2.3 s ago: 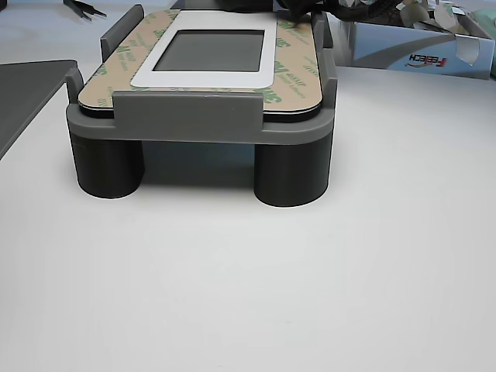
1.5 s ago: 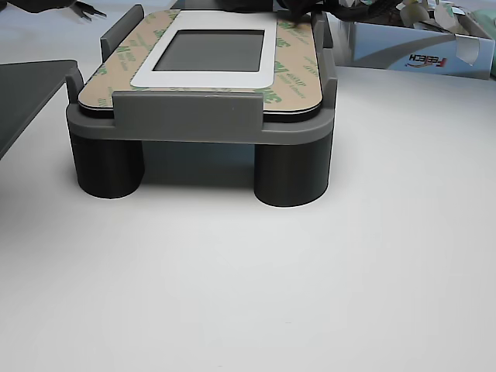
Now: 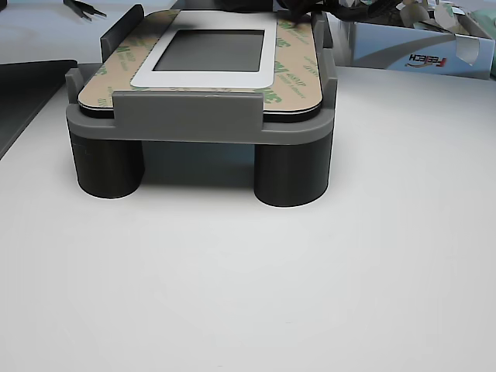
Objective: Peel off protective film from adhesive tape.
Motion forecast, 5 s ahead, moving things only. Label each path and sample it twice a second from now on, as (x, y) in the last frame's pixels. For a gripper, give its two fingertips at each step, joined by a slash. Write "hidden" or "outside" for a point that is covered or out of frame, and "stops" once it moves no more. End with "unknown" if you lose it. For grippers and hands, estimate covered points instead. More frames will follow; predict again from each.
left gripper: outside (178, 5)/(188, 5) (187, 12)/(197, 10) (194, 18)/(204, 16) (193, 22)/(203, 19) (192, 23)/(202, 20) (191, 23)/(201, 20) (191, 23)/(201, 20) (190, 23)/(200, 20) (190, 22)/(200, 19) (192, 16)/(203, 13)

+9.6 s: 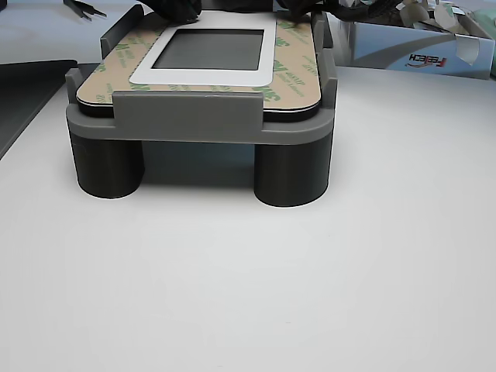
left gripper: (186, 22)/(196, 19) (186, 22)/(196, 19) (190, 17)/(201, 15) (194, 13)/(206, 11) (193, 12)/(206, 10) (193, 12)/(205, 9) (193, 11)/(205, 9) (192, 16)/(203, 13) (191, 21)/(201, 18) (187, 18)/(197, 16) (184, 13)/(195, 11)

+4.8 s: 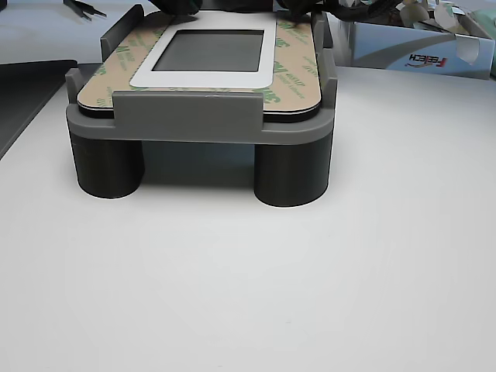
left gripper: (184, 15)/(195, 13) (184, 10)/(195, 9) (184, 5)/(195, 4) (188, 12)/(198, 10) (191, 20)/(202, 17) (186, 21)/(196, 18) (181, 21)/(191, 18) stops

